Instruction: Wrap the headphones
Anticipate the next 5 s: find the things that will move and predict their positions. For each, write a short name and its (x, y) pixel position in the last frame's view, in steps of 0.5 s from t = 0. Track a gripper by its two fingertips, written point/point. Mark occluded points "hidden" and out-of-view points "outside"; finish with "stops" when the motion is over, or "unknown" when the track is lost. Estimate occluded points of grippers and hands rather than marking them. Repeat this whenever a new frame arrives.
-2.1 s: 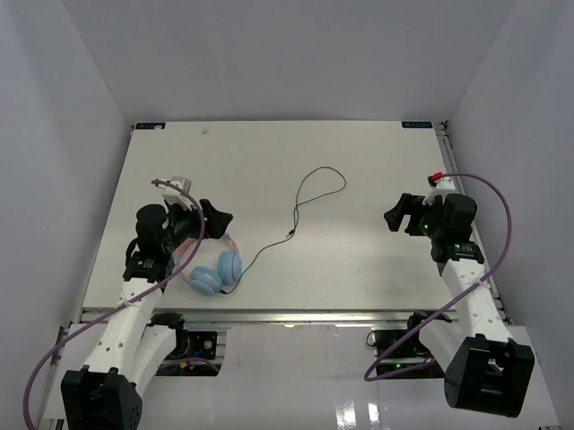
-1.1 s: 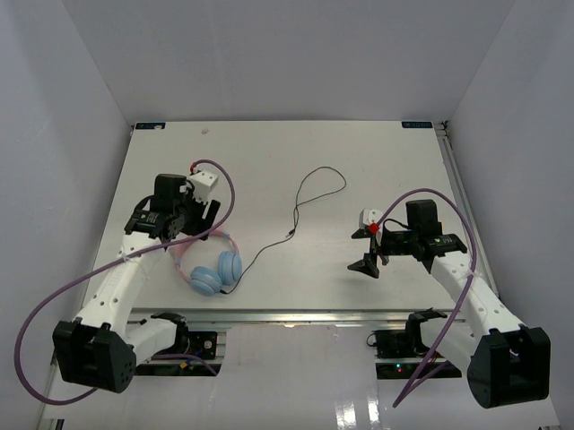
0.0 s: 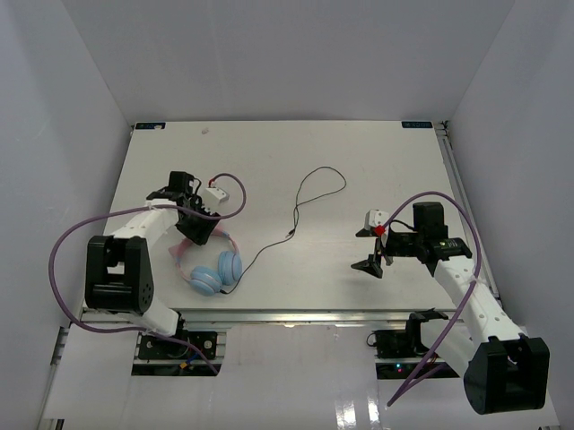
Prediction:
pink and blue cat-ear headphones: (209, 262) (209, 262) (232, 243) (251, 220) (261, 227) (262, 218) (261, 208) (259, 207) (264, 224) (288, 245) (301, 249)
thin black headphone cable: (295, 219) (295, 219) (312, 199) (323, 187) (324, 197) (321, 201) (320, 203) (320, 206) (331, 187) (326, 214) (321, 231)
robot's left gripper: (193, 232)/(205, 242) (194, 233)/(202, 240) (206, 230)/(207, 230) (221, 218)/(223, 217) (233, 230)/(234, 229) (236, 219)/(237, 219) (233, 207)/(234, 207) (229, 208)/(230, 207) (225, 221)/(226, 221) (259, 237)/(260, 237) (274, 230)/(276, 231)
robot's right gripper: (351, 265)/(355, 236) (353, 262)/(358, 233) (354, 261)/(361, 231) (344, 250)/(343, 218) (292, 237)/(287, 206) (297, 240)/(296, 214) (308, 228)/(307, 207) (307, 215)/(307, 215) (334, 160)/(334, 160) (295, 175)/(295, 175) (294, 197)/(294, 197)

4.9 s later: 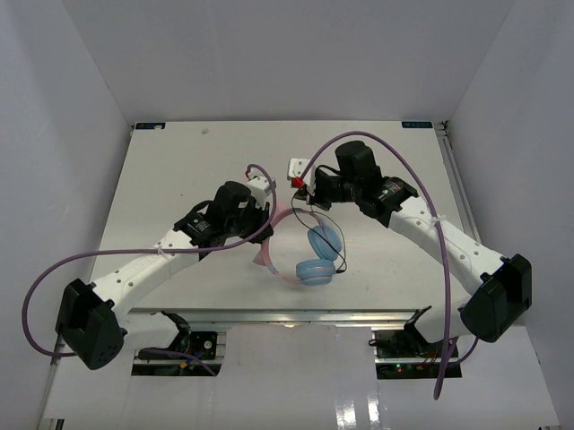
pink and blue cat-ear headphones: (302, 248) (299, 250) (300, 252) (304, 255) (305, 250) (308, 250) (310, 249) (310, 247) (307, 243) (302, 238) (302, 236)
thin black headphone cable: (321, 231) (321, 230) (319, 233) (319, 236) (319, 231) (319, 230) (319, 230) (318, 231) (316, 230) (310, 225) (310, 223)
robot's right gripper: (294, 196)/(294, 196) (299, 194)/(299, 193) (296, 197)/(296, 197) (292, 197)/(293, 197) (299, 195)/(299, 195) (291, 194)/(291, 192) (295, 195)/(296, 189) (298, 199)/(298, 193) (300, 210)/(300, 198) (307, 241)/(303, 217) (290, 243)/(290, 216)

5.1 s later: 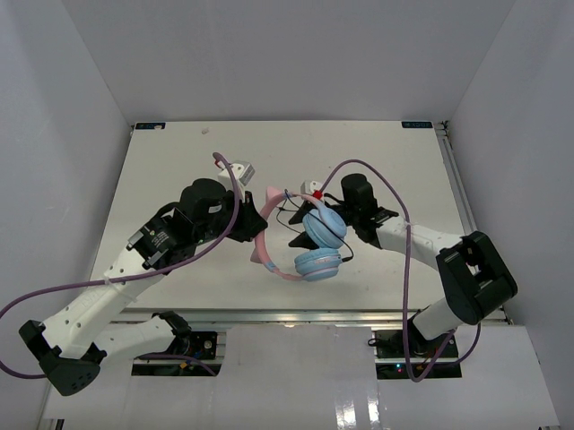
pink and blue cat-ear headphones: (302, 236) (300, 231) (299, 231) (303, 233) (304, 222) (311, 178) (310, 153) (305, 126) (296, 114) (277, 121) (268, 129)
thin black headphone cable: (309, 223) (309, 217) (312, 204) (311, 215) (310, 213) (310, 188) (311, 167) (305, 147) (298, 151) (289, 156) (277, 158)
robot's left gripper: (265, 222)/(266, 223) (263, 219)/(264, 219) (260, 220)/(262, 220) (267, 222)/(268, 222) (266, 211)/(268, 211) (267, 171)/(269, 171) (266, 153)/(268, 153) (261, 134)/(263, 133) (249, 122)/(251, 121) (229, 130)/(231, 129) (223, 133)/(225, 133)
robot's right gripper: (288, 243)/(288, 223) (290, 234)/(290, 234) (300, 210)/(300, 210) (292, 221)/(292, 220) (291, 234)/(291, 234) (289, 247)/(286, 238) (291, 255)/(283, 240) (285, 264)/(277, 254) (279, 275)/(279, 274) (293, 254)/(293, 253) (296, 242)/(296, 241)

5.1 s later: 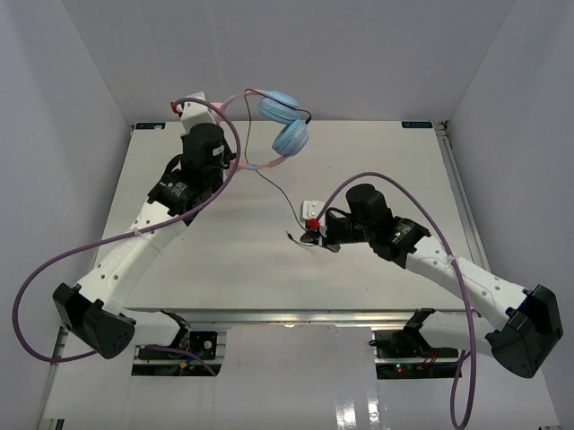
pink and blue cat-ear headphones: (266, 130) (277, 169) (279, 210) (290, 236) (296, 219) (300, 183) (295, 154) (277, 151) (286, 198) (291, 227) (293, 238)
thin black headphone cable: (275, 159) (283, 182) (297, 209) (303, 224) (304, 212) (301, 186) (295, 163) (281, 158) (287, 198) (294, 232) (299, 247)
robot's left gripper: (218, 138)/(220, 137) (235, 176)/(236, 176) (243, 208)/(245, 208) (260, 222)/(262, 222) (263, 204)/(264, 205) (271, 168)/(272, 169) (252, 151)/(253, 150) (237, 152)/(238, 152) (245, 204)/(247, 204) (254, 227)/(255, 227) (260, 241)/(261, 241)
robot's right gripper: (300, 239)/(300, 239) (307, 203)/(307, 202) (315, 179)/(315, 179) (312, 182)/(312, 182) (300, 209)/(300, 208) (288, 235)/(287, 229) (288, 240)/(287, 239) (286, 232)/(286, 232) (287, 244)/(287, 243) (285, 256)/(287, 253) (283, 243)/(284, 241)

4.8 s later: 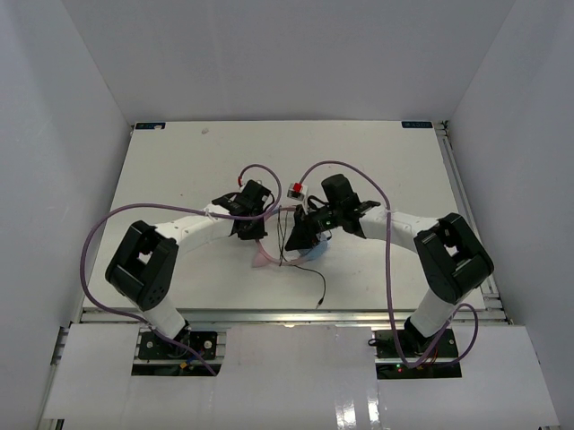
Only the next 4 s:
robot's left gripper: (257, 236)/(259, 236) (260, 242)/(261, 242) (260, 243)/(262, 243) (260, 243)/(262, 243) (260, 243)/(262, 243) (261, 243)/(263, 243) (261, 243)/(263, 243) (259, 243)/(269, 242) (253, 231)/(274, 229)
robot's right gripper: (284, 248)/(285, 246) (289, 247)/(288, 236) (337, 301)/(323, 287) (326, 310)/(316, 302) (314, 302)/(313, 301) (288, 252)/(288, 250) (300, 224)/(301, 223) (293, 221)/(300, 216) (287, 229)/(299, 211)

